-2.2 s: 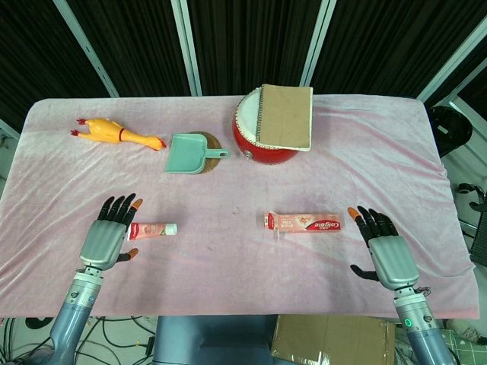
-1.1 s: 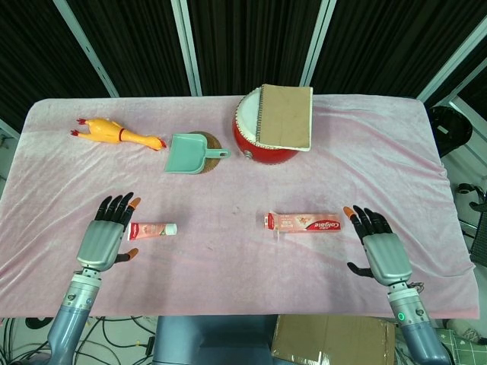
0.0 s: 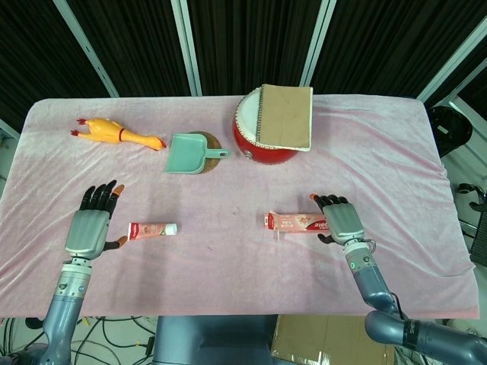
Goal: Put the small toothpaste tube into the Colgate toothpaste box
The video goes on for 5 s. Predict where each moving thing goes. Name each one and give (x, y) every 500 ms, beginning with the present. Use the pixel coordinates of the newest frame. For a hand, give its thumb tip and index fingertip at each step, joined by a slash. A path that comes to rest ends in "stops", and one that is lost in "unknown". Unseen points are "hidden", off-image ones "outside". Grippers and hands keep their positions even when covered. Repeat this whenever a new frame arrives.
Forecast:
small toothpaste tube: (152, 230) (152, 230) (152, 230) (152, 230) (152, 230) (152, 230) (152, 229) (153, 227) (165, 208) (189, 189) (221, 175)
pink Colgate toothpaste box: (303, 223) (303, 223) (302, 222) (302, 223) (303, 225) (304, 224) (303, 225) (303, 226) (301, 224) (294, 218) (285, 210)
left robot hand: (126, 238)/(123, 186) (125, 237)/(121, 185) (122, 237)/(119, 186) (111, 235)/(112, 199) (130, 242)/(134, 212) (148, 240)/(151, 217) (153, 238)/(155, 217) (153, 234)/(155, 218) (162, 217)/(168, 201) (187, 200)/(197, 187) (224, 187)/(238, 181)
right robot hand: (319, 235)/(311, 195) (315, 234)/(310, 206) (314, 232)/(310, 210) (314, 233)/(309, 211) (315, 235)/(311, 213) (316, 234)/(312, 212) (315, 235)/(310, 214) (314, 236)/(310, 214) (312, 234)/(308, 212) (305, 231)/(303, 207) (294, 225)/(295, 200)

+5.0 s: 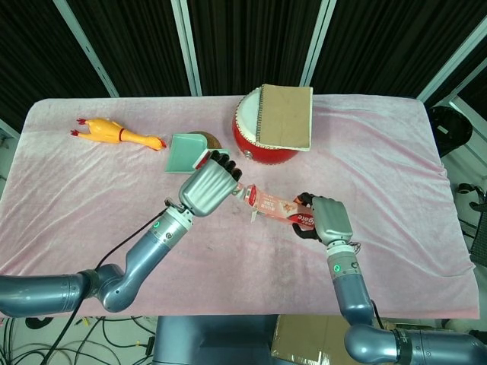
small toothpaste tube: (221, 175) (231, 174) (238, 172) (242, 171) (246, 170) (253, 170) (269, 170) hidden hidden hidden hidden
pink Colgate toothpaste box: (285, 210) (283, 211) (283, 210) (286, 209) (288, 208) (287, 207) (289, 206) (296, 201) (308, 201) (312, 214) (296, 222)
left robot hand: (224, 187)/(238, 181) (236, 186)/(251, 183) (244, 186)/(262, 186) (248, 185)/(266, 186) (252, 185)/(269, 187) (257, 184)/(275, 189) (278, 191)/(300, 195) (295, 206)/(326, 188) (269, 210)/(302, 180) (178, 212)/(206, 172) (121, 233)/(130, 185)
right robot hand: (294, 225)/(295, 200) (290, 226)/(292, 201) (289, 226)/(292, 200) (291, 224)/(294, 199) (293, 223)/(295, 198) (291, 223)/(294, 198) (291, 223)/(295, 197) (296, 223)/(303, 196) (307, 222)/(316, 198) (312, 231)/(320, 208) (308, 245)/(320, 199)

